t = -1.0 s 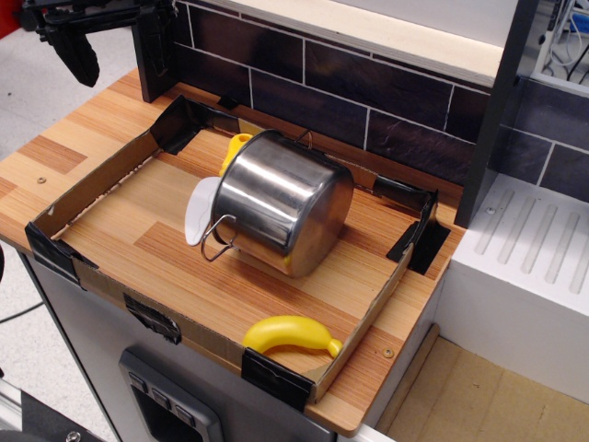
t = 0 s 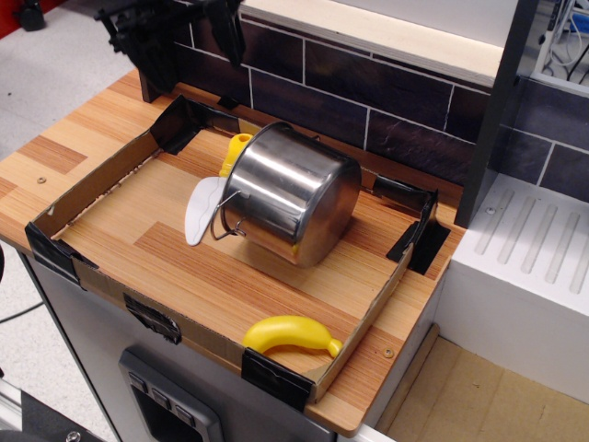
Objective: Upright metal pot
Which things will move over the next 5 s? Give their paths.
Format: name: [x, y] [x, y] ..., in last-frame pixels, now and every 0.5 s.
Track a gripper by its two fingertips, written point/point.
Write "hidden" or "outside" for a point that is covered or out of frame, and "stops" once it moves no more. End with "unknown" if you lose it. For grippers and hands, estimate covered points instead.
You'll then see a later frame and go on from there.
stainless steel pot: [290, 194] [284, 200] [279, 204] [274, 209] [270, 215] [261, 192] [241, 192] [274, 189] [285, 200] stops
black robot gripper: [168, 92]/[237, 65] [204, 107]/[276, 81] [248, 155]/[323, 139] [257, 169]/[312, 157] [265, 182]/[302, 175] [263, 153]/[295, 151] [255, 145]/[282, 150] [287, 147]/[318, 155] [312, 162]/[370, 175] [307, 168]/[377, 170] [279, 120]/[356, 105]

